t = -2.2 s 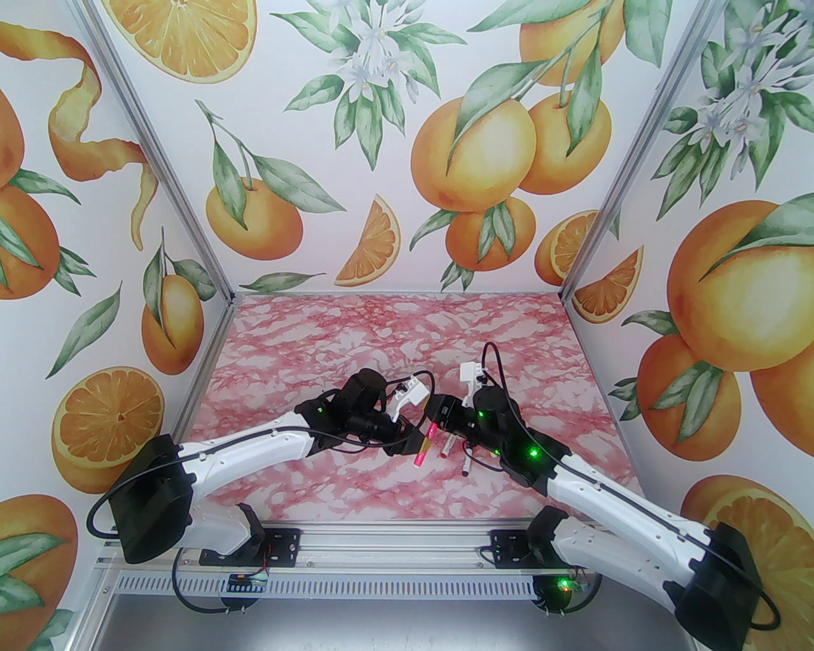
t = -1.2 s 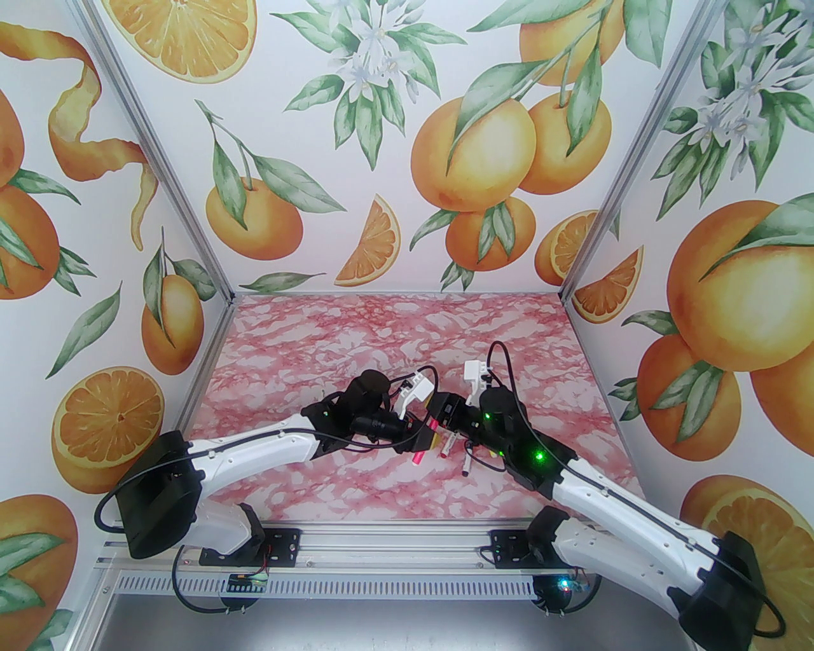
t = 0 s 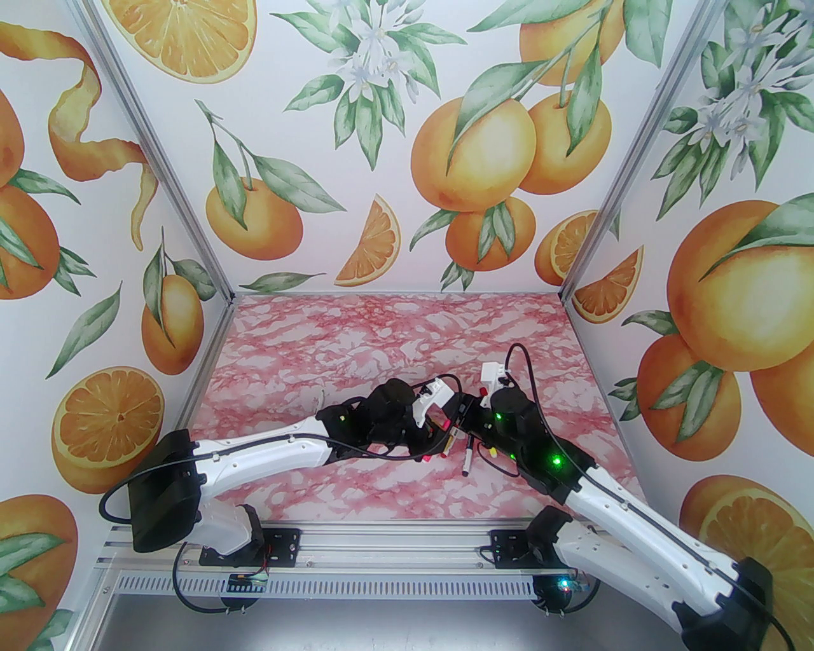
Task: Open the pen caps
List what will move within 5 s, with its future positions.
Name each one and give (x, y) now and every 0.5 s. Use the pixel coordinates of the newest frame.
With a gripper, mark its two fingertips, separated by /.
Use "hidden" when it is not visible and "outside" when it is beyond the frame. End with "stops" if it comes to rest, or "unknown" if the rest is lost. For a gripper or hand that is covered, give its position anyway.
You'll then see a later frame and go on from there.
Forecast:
pink highlighter: (434, 440) (438, 440) (434, 456) (414, 446) (389, 430) (382, 428) (380, 427) stops
left gripper: (441, 445)/(441, 439) (441, 442)/(441, 436) (436, 462)/(434, 455) (417, 450)/(414, 445) (394, 434)/(388, 430) (387, 436)/(379, 432) stops
right gripper: (449, 412)/(452, 406) (449, 408)/(452, 402) (467, 380)/(472, 375) (460, 383)/(467, 379) (449, 386)/(456, 384) (440, 383)/(446, 381) (434, 384)/(440, 383) (432, 385)/(439, 383) (432, 388)/(439, 387) (430, 390)/(440, 389) (430, 398)/(441, 395)

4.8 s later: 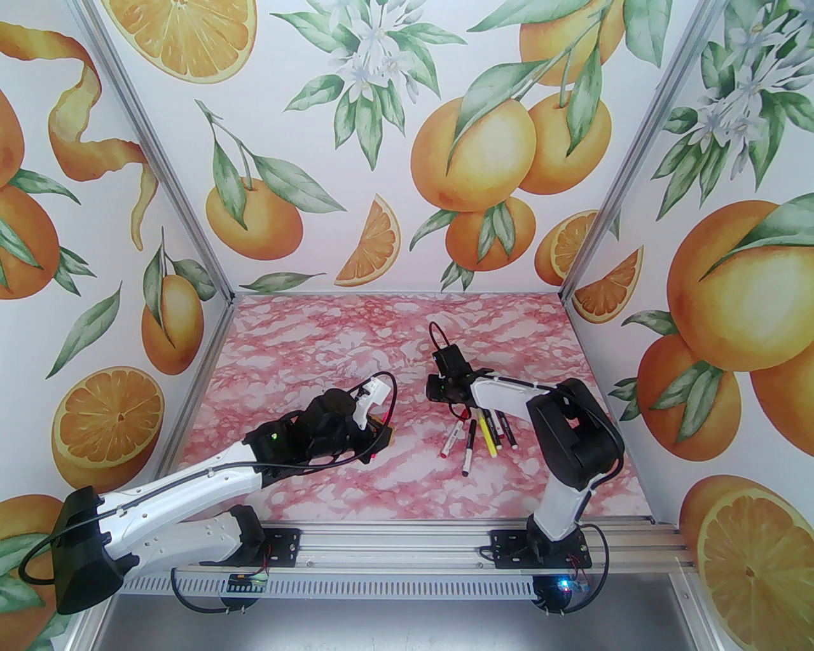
pink highlighter: (380, 430) (365, 426) (350, 421) (334, 417) stops
left gripper: (387, 437)/(379, 434) (371, 432)/(363, 429) (355, 427)/(347, 424) (340, 422)/(331, 420) (340, 419)/(332, 417) (338, 417)/(330, 415) (339, 418)/(329, 416) (340, 419)/(328, 416) (359, 423)/(345, 419) (404, 433)/(390, 427) (449, 442)/(435, 436)
right gripper: (429, 392)/(441, 390) (431, 406)/(441, 403) (434, 421)/(440, 415) (436, 436)/(440, 427) (434, 440)/(438, 431) (434, 441)/(438, 432) (432, 442)/(436, 434) (432, 442)/(436, 434) (440, 443)/(444, 434) (460, 446)/(464, 436) (479, 448)/(483, 438)

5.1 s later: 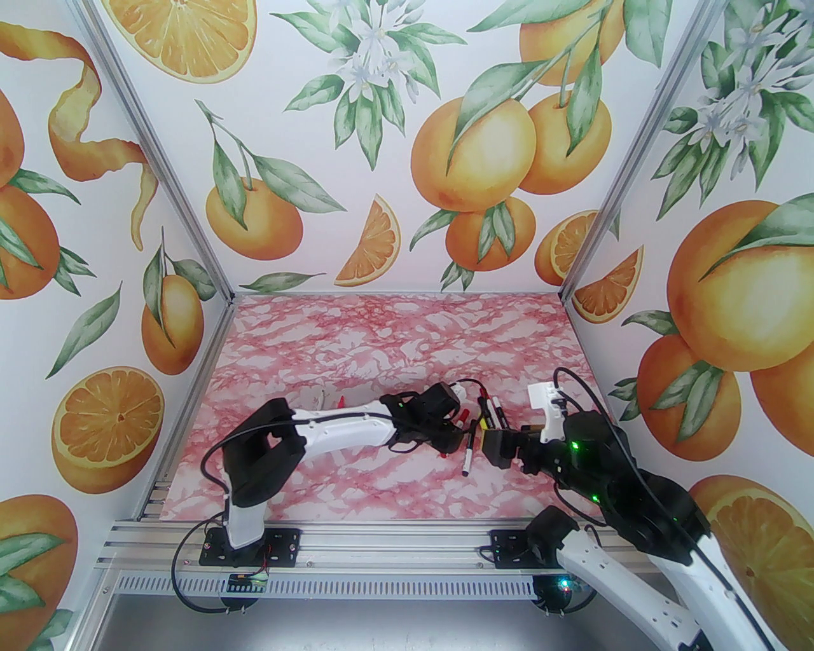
white marker with red tip: (453, 436) (453, 436) (449, 434) (445, 431) (426, 429) (413, 430) (416, 431) (423, 433) stops
red marker cap: (463, 416) hidden hidden hidden (436, 406) (426, 404) hidden hidden hidden hidden hidden
left gripper: (458, 444)/(444, 437) (459, 442)/(444, 436) (455, 439)/(443, 433) (451, 436)/(442, 431) (429, 435)/(421, 430) (413, 437)/(408, 432) (416, 438)/(412, 433) (422, 439)/(420, 433) stops
right gripper: (483, 449)/(487, 439) (491, 453)/(494, 443) (491, 454)/(495, 444) (487, 450)/(491, 440) (473, 442)/(477, 432) (446, 415)/(450, 405) (435, 405)/(439, 396) (429, 402)/(434, 393) stops

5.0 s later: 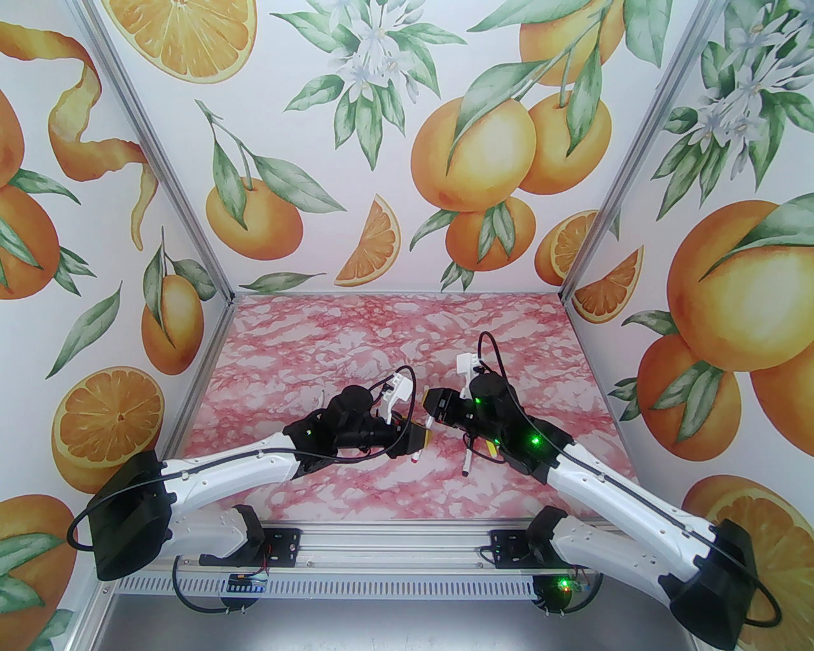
white marker with red tip: (425, 434) (425, 432) (425, 434) (424, 430) (419, 429) (415, 431) (405, 432) (388, 421) stops
left gripper: (426, 441)/(425, 435) (430, 442)/(429, 436) (430, 445)/(427, 439) (431, 440)/(430, 434) (425, 442)/(424, 435) (419, 446)/(416, 440) (407, 447)/(401, 441) (390, 438)/(384, 433) stops
right gripper: (426, 402)/(430, 397) (426, 400)/(430, 395) (430, 406)/(434, 400) (427, 399)/(430, 394) (424, 391)/(427, 386) (431, 375)/(434, 370) (443, 371)/(447, 366) (449, 389)/(456, 386) (446, 386)/(452, 384) stops

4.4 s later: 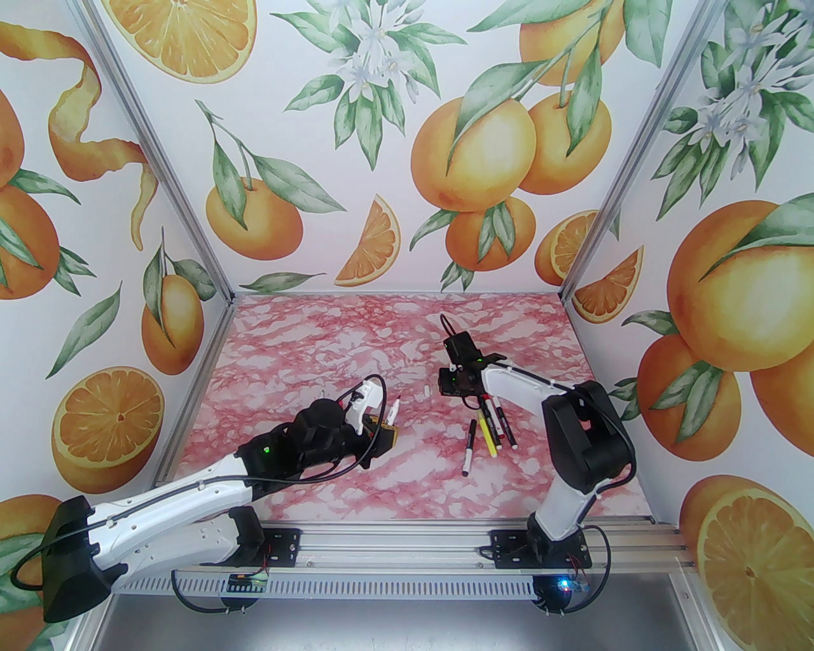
white marker with red tip: (388, 423) (390, 423) (393, 423) (393, 423) (394, 425) (394, 425) (394, 425) (390, 425) (371, 424) (351, 423) (357, 412)
left gripper: (390, 440)/(384, 435) (392, 440)/(386, 435) (394, 440)/(388, 435) (396, 440)/(389, 435) (397, 441)/(390, 436) (397, 441)/(390, 436) (397, 441)/(390, 436) (393, 441)/(386, 436) (374, 438)/(366, 434) (355, 435)/(346, 432) (361, 422)/(352, 419)
right gripper: (443, 384)/(449, 383) (441, 384)/(448, 383) (440, 384)/(446, 383) (440, 385)/(446, 384) (440, 388)/(446, 387) (439, 388)/(447, 387) (436, 387)/(450, 385) (436, 386)/(449, 384) (436, 406)/(445, 401) (436, 427)/(441, 418) (439, 438)/(444, 429)

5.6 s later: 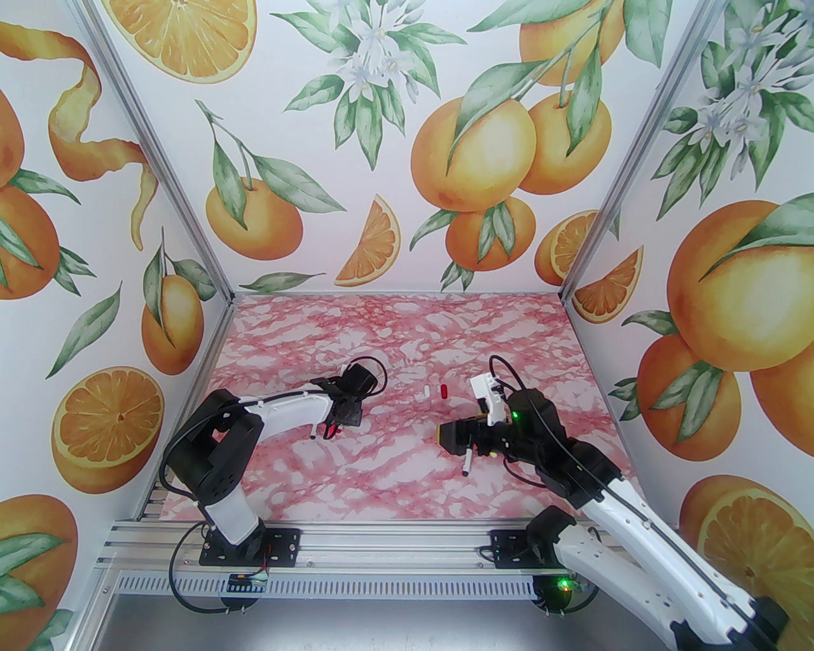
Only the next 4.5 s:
white marker with black cap: (469, 448) (469, 448) (469, 448) (469, 448) (469, 448) (469, 448) (469, 448) (469, 448) (466, 439) (462, 429)
left gripper: (351, 418)/(342, 416) (350, 420)/(341, 417) (350, 421)/(336, 417) (361, 423)/(348, 417) (372, 424)/(361, 417) (383, 426)/(374, 417) (383, 433)/(378, 424) (386, 440)/(382, 431) (393, 440)/(390, 431) (400, 439)/(398, 429)
right gripper: (439, 439)/(444, 430) (439, 439)/(444, 430) (439, 439)/(444, 430) (447, 438)/(454, 431) (455, 437)/(464, 431) (463, 436)/(474, 432) (464, 438)/(478, 437) (464, 438)/(475, 437) (462, 431)/(471, 430) (459, 422)/(467, 420)

